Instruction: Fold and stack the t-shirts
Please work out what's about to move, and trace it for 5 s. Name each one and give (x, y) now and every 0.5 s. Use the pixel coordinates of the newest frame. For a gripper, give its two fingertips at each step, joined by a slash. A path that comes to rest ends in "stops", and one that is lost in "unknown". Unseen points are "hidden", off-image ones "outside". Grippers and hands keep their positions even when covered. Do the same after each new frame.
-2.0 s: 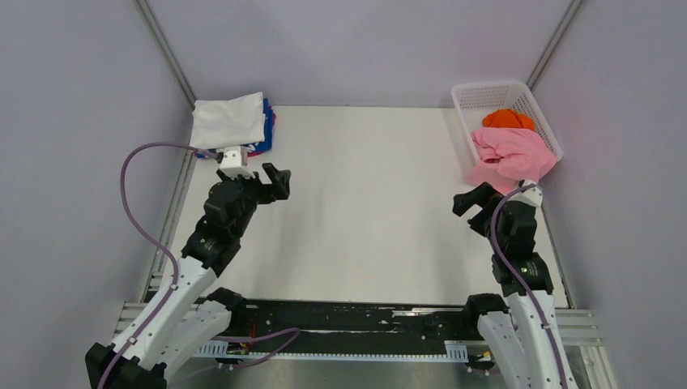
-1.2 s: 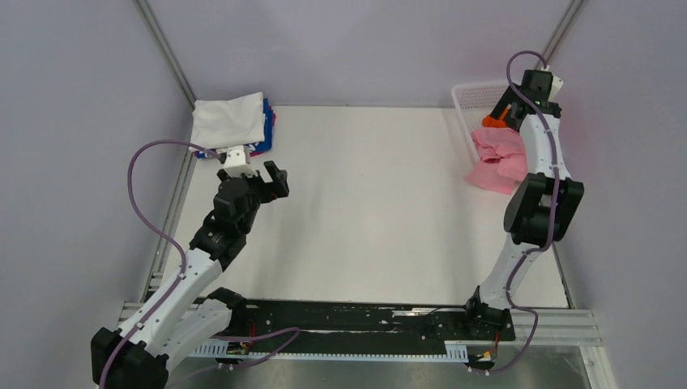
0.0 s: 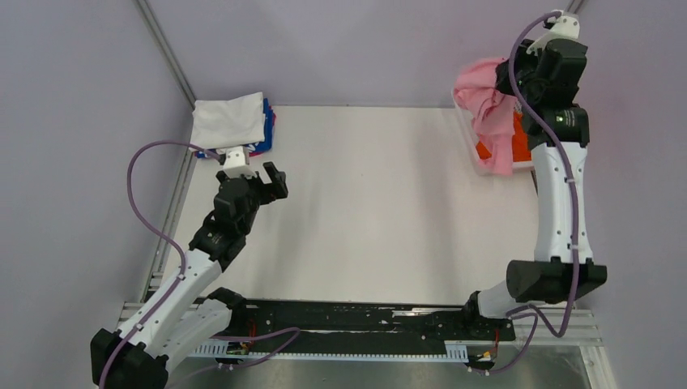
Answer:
pink t-shirt: (492, 110) (414, 161) (370, 199) (371, 202) (371, 202) (368, 204) (361, 208) (357, 205) (356, 185) (363, 175) (355, 208)
robot's left gripper: (252, 178)/(282, 172) (241, 185)/(271, 176) (246, 189)/(274, 177) (295, 186)/(321, 180) (314, 190)/(332, 187) (327, 196)/(327, 196) (315, 200)/(315, 200) (308, 191)/(308, 191) (272, 142)/(272, 142) (205, 142)/(205, 142) (215, 150)/(215, 150)
robot's right gripper: (500, 69)/(501, 69) (383, 77)/(384, 76) (433, 188)/(460, 198) (408, 205)/(433, 210) (381, 214)/(411, 212) (366, 225)/(392, 217) (366, 226)/(380, 222) (390, 202)/(390, 202) (452, 149)/(453, 149) (519, 146)/(520, 146) (494, 159)/(495, 158)

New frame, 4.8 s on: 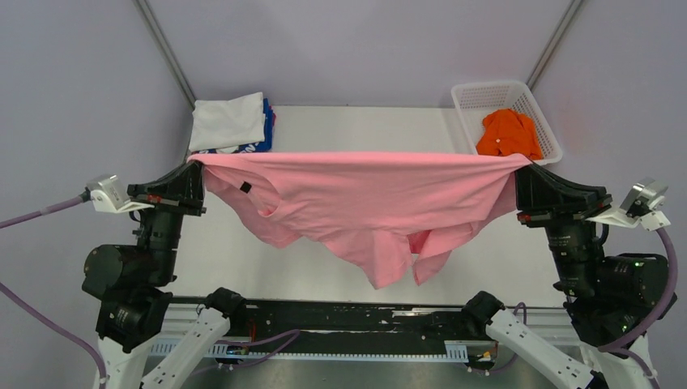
pink t-shirt: (360, 204) (344, 216) (348, 201) (351, 194) (354, 187) (354, 187) (354, 186) (353, 187) (348, 194) stops
robot's left gripper: (201, 152)/(201, 152) (257, 171)/(257, 171) (260, 154)/(260, 154) (257, 144)/(283, 135) (314, 189)/(343, 192) (342, 238)/(362, 251) (356, 231)/(358, 232) (298, 220)/(298, 220) (262, 212)/(262, 212) (268, 207)/(268, 207) (269, 207)/(269, 207)
robot's right gripper: (515, 155)/(516, 155) (436, 179)/(437, 180) (432, 164)/(433, 164) (415, 138)/(445, 136) (432, 171)/(461, 183) (430, 198)/(456, 213) (432, 198)/(459, 213) (434, 200)/(461, 215) (422, 202)/(447, 214) (412, 189)/(422, 195) (408, 192)/(410, 193)

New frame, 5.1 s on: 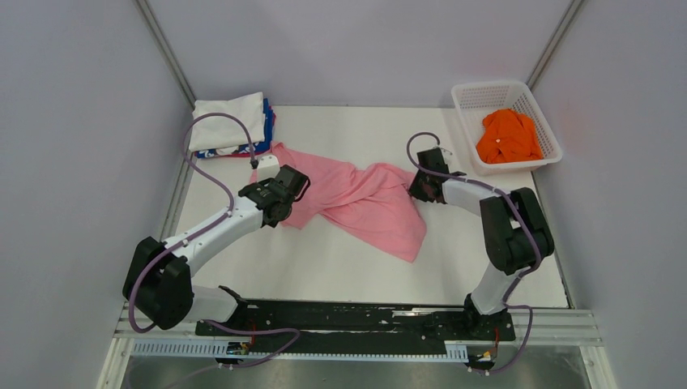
pink t-shirt: (347, 196) (358, 190) (354, 183) (363, 234) (365, 255) (365, 255) (365, 255) (365, 255) (365, 255) (365, 254) (368, 216)
robot's left gripper: (269, 207)/(269, 207) (261, 180)/(261, 180) (185, 133)/(185, 133) (231, 139)/(231, 139) (268, 188)/(268, 188) (271, 184)/(271, 184) (272, 185)/(272, 185) (273, 184)/(273, 184) (273, 184)/(273, 184) (271, 183)/(271, 183) (242, 143)/(242, 143)
robot's right gripper: (413, 192)/(414, 193) (447, 160)/(448, 160) (500, 147)/(500, 147) (468, 169)/(470, 170) (439, 203)/(466, 220) (419, 209)/(445, 223) (411, 207)/(434, 219) (410, 202)/(431, 214) (421, 210)/(432, 216) (434, 209)/(435, 209) (476, 149)/(476, 149)

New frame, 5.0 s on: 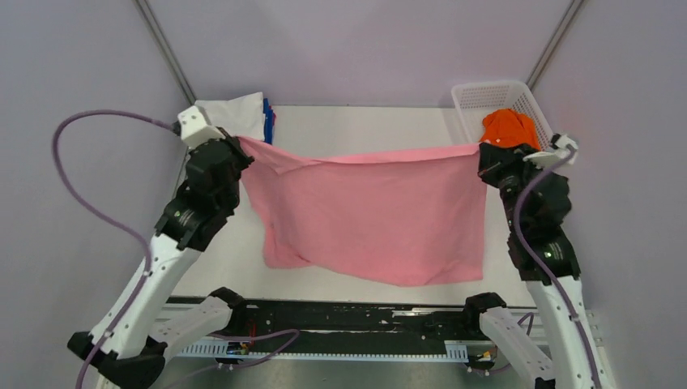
pink t-shirt: (368, 213) (350, 179) (348, 215) (359, 221) (357, 225) (357, 225) (357, 225) (357, 225) (357, 225) (358, 228) (359, 237)
robot's left gripper: (234, 137)/(234, 137) (86, 90)/(86, 90) (148, 73)/(148, 73) (279, 109)/(279, 109) (283, 115)/(310, 118) (299, 145)/(325, 139) (313, 160)/(336, 150) (321, 158)/(343, 147) (317, 158)/(338, 147) (320, 158)/(341, 147) (314, 169)/(336, 159)
robot's right gripper: (484, 144)/(484, 144) (599, 135)/(600, 135) (563, 133)/(564, 133) (472, 159)/(473, 160) (443, 144)/(469, 160) (426, 173)/(451, 187) (422, 180)/(447, 194) (422, 183)/(447, 197) (423, 183)/(447, 197) (422, 185)/(447, 199) (419, 192)/(443, 207)

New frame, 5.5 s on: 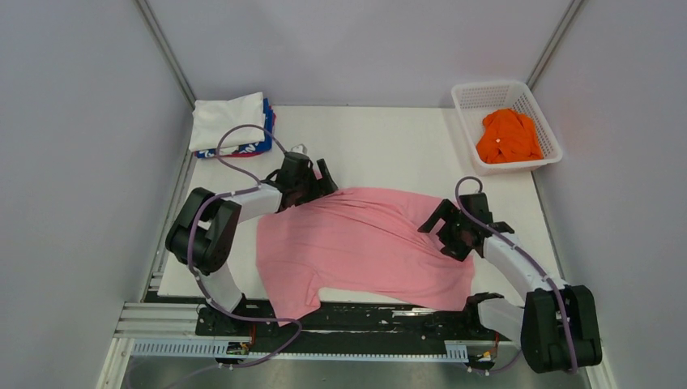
robot's left gripper: (314, 197)/(337, 189) (318, 196)/(341, 187) (323, 190)/(346, 180) (315, 197)/(337, 188) (323, 194)/(337, 188) (331, 183)/(344, 176) (336, 177)/(348, 171) (352, 163)/(363, 156) (374, 154)/(385, 147) (372, 151)/(391, 147) (344, 158)/(355, 157)
robot's right gripper: (420, 230)/(442, 250) (430, 221)/(454, 240) (431, 218)/(456, 236) stops

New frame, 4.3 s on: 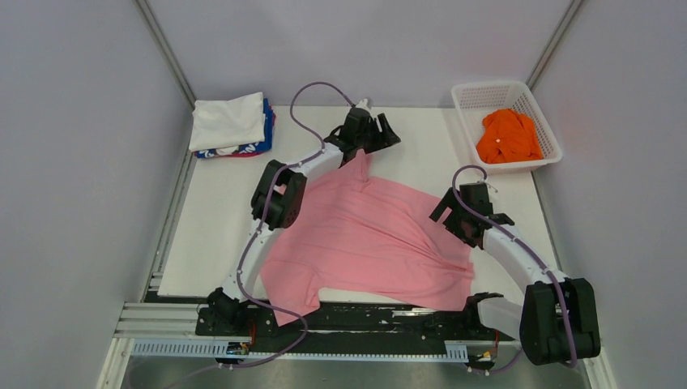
pink t-shirt: (360, 240) (358, 238) (358, 238) (361, 238) (362, 236) (359, 234) (359, 232) (353, 221) (352, 206) (353, 193) (353, 196)
robot's left gripper: (384, 146)/(400, 140) (347, 148)/(364, 146) (350, 166)/(360, 166) (368, 165)/(377, 166) (373, 163)/(392, 167) (352, 151)/(378, 155) (329, 162)/(354, 161) (294, 160)/(317, 151) (284, 149)/(305, 137) (288, 136)/(309, 126) (291, 142)/(317, 134)
robot's right gripper: (433, 217)/(459, 234) (433, 216)/(458, 233) (433, 215)/(458, 233) (433, 215)/(458, 233) (433, 216)/(458, 233) (433, 210)/(459, 227) (433, 206)/(458, 223) (421, 175)/(445, 190) (417, 141)/(439, 155) (420, 131)/(442, 145) (416, 148)/(441, 159)

